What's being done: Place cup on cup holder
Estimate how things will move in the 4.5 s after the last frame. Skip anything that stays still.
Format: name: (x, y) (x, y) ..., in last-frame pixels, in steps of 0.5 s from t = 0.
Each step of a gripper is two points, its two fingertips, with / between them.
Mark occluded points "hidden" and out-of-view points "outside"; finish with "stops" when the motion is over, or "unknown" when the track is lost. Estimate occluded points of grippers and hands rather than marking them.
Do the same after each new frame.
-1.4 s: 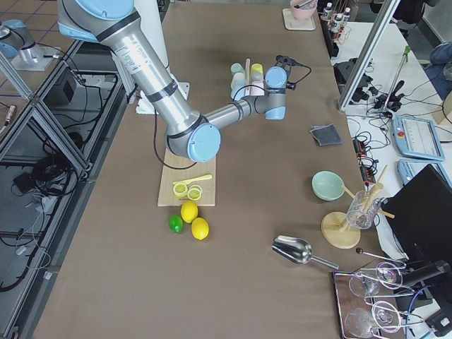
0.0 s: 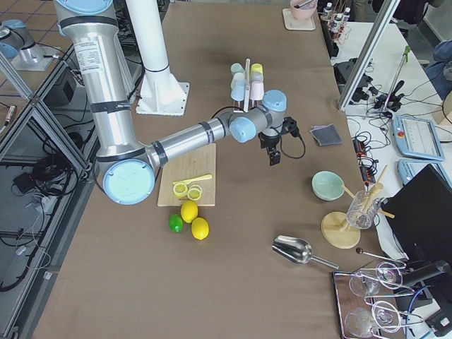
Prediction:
robot's right gripper: (263, 150)/(272, 166) (251, 192)/(257, 212) (235, 224)/(240, 247) (232, 226)/(235, 251) (235, 221)/(237, 246) (234, 227)/(234, 252) stops

